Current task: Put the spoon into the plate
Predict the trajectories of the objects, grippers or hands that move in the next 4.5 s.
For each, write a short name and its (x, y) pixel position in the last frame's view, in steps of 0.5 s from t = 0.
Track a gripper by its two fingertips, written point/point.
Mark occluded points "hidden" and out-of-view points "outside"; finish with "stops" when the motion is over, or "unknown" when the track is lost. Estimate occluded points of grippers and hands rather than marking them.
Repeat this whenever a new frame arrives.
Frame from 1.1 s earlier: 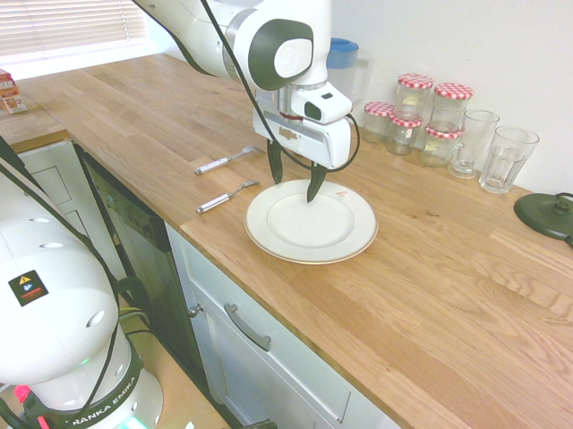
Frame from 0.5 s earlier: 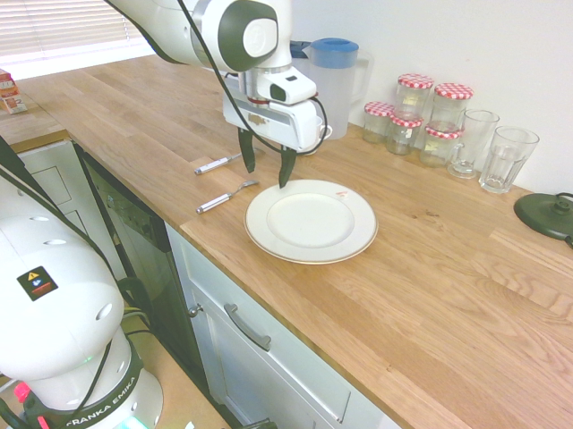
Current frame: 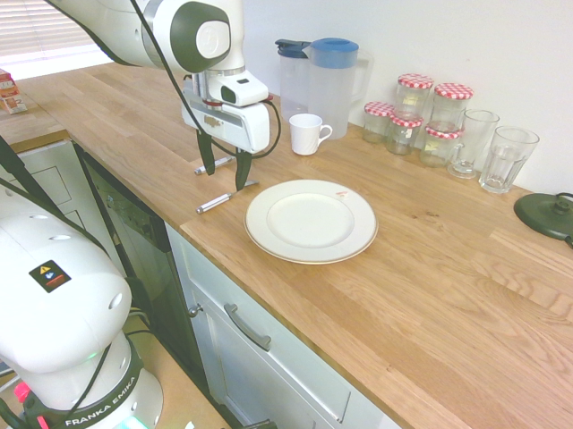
white-handled metal spoon: (227, 197) (227, 197) (227, 197) (227, 196) (226, 194) (228, 188) (253, 167) (285, 168) (307, 187) (323, 204)
robot gripper: (210, 174)/(239, 190) (194, 190)/(221, 206) (196, 196)/(218, 209) (199, 198)/(216, 209) (201, 200)/(213, 207) (207, 196)/(214, 201) (232, 175)/(239, 180) (265, 176)/(272, 181) (287, 196)/(294, 202) (302, 214)/(309, 219)

